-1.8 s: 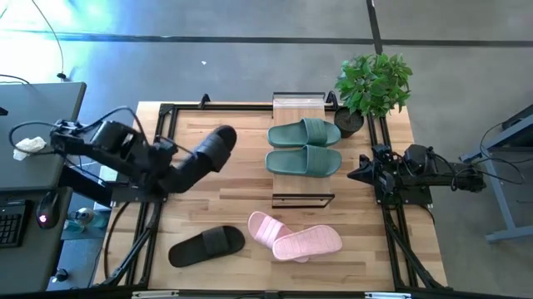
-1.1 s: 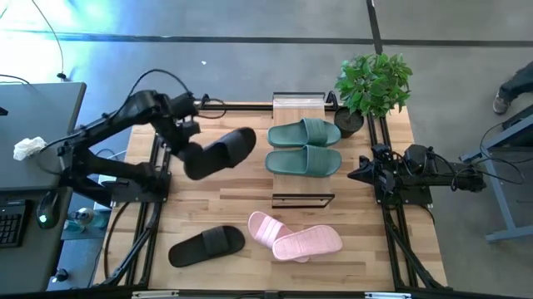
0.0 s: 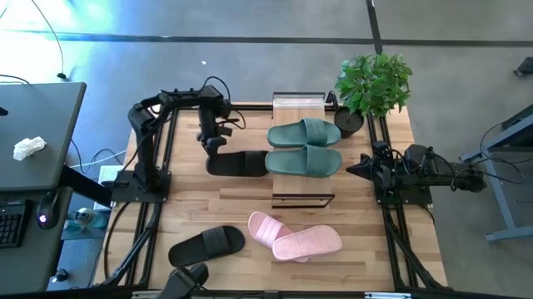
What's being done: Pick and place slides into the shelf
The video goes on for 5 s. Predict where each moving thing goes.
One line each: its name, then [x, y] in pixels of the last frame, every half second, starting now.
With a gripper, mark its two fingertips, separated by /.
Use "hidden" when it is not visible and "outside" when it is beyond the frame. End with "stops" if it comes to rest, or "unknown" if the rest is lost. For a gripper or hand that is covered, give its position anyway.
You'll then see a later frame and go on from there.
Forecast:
black slide sandal: [239, 164] [244, 176] [259, 182] [257, 181] [260, 180] [261, 179] [261, 180] [263, 183] [265, 184] [268, 184] [270, 185]
robot's left gripper: [214, 162]/[215, 162] [218, 170]/[218, 171] [232, 178]/[232, 178] [230, 175]/[231, 178] [234, 169]/[235, 176] [242, 168]/[241, 173] [242, 170]/[241, 171] [243, 172]/[243, 173] [248, 174]/[248, 175] [253, 171]/[253, 172] [253, 171]/[252, 176]

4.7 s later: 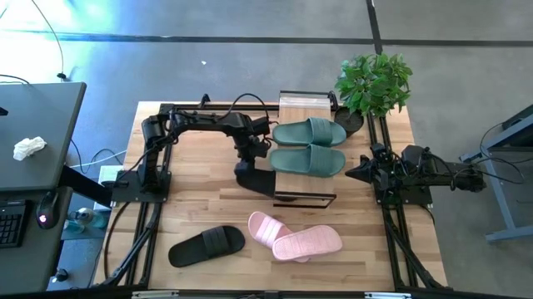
black slide sandal: [269, 184] [271, 185] [271, 185] [271, 185] [273, 186] [276, 186] [280, 188] [284, 189] [290, 189] stops
robot's left gripper: [253, 170]/[253, 172] [248, 170]/[246, 177] [236, 155]/[235, 161] [223, 164]/[223, 164] [233, 173]/[233, 173] [237, 179]/[237, 179] [247, 175]/[247, 176] [250, 181]/[250, 181] [257, 184]/[257, 184] [262, 182]/[262, 182] [262, 180]/[262, 180]
robot's right gripper: [346, 174]/[346, 174] [345, 172]/[345, 172] [345, 178]/[345, 178] [345, 184]/[345, 184] [342, 186]/[342, 186] [336, 187]/[336, 187] [332, 189]/[332, 189] [332, 190]/[332, 190] [332, 190]/[332, 190] [332, 191]/[332, 191] [339, 183]/[339, 183]

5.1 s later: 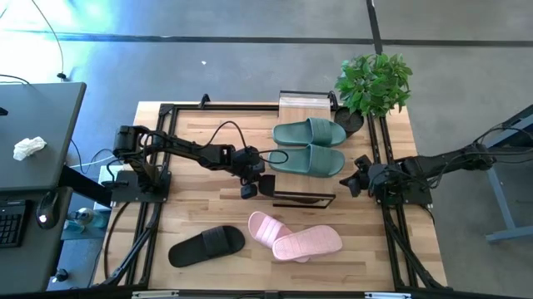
robot's left gripper: [262, 180]/[262, 180] [262, 180]/[262, 181] [262, 180]/[262, 181] [262, 180]/[262, 181] [267, 183]/[267, 184] [267, 189]/[267, 189] [253, 179]/[253, 179] [248, 168]/[248, 168] [257, 179]/[257, 179] [259, 188]/[259, 188] [261, 187]/[261, 187]
robot's right gripper: [340, 183]/[340, 183] [336, 179]/[336, 179] [331, 178]/[331, 178] stops

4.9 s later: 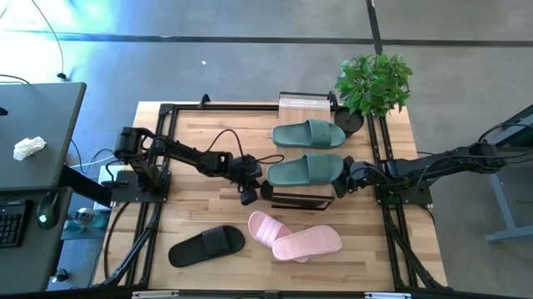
robot's left gripper: [260, 188]/[260, 188] [262, 187]/[262, 187] [261, 184]/[261, 184] [261, 184]/[261, 184] [261, 184]/[261, 184] [263, 176]/[263, 177] [263, 184]/[263, 184] [266, 184]/[266, 184] [266, 187]/[266, 187] [266, 188]/[266, 188] [267, 183]/[267, 183]

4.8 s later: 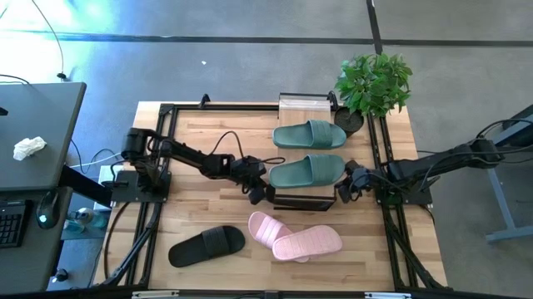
robot's left gripper: [268, 187]/[268, 187] [262, 180]/[262, 180] [261, 170]/[261, 170] [266, 175]/[266, 175] [267, 177]/[267, 177] [268, 166]/[268, 166] [267, 157]/[267, 157] [266, 156]/[266, 156] [262, 171]/[262, 171] [267, 167]/[267, 167] [270, 166]/[270, 166]
robot's right gripper: [335, 186]/[335, 186] [342, 180]/[342, 180] [349, 168]/[349, 168] [346, 171]/[346, 171] stops

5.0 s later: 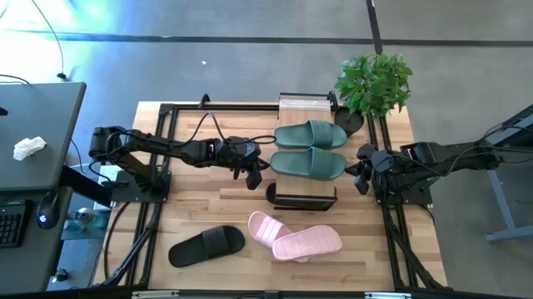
black slide sandal: [207, 246] [207, 246] [207, 246] [207, 246] [207, 246] [207, 246] [207, 245] [211, 240] [214, 223] [215, 180] [216, 145]
robot's left gripper: [270, 166]/[270, 166] [260, 164]/[260, 164] [226, 204]/[226, 204] [195, 237]/[195, 237] [206, 242]/[206, 243] [197, 242]/[201, 247] [207, 242]/[213, 247] [217, 241]/[219, 243] [226, 229]/[226, 229] [221, 177]/[221, 177] [222, 147]/[222, 147]
robot's right gripper: [345, 171]/[345, 171] [347, 170]/[347, 170] [350, 176]/[350, 176] stops

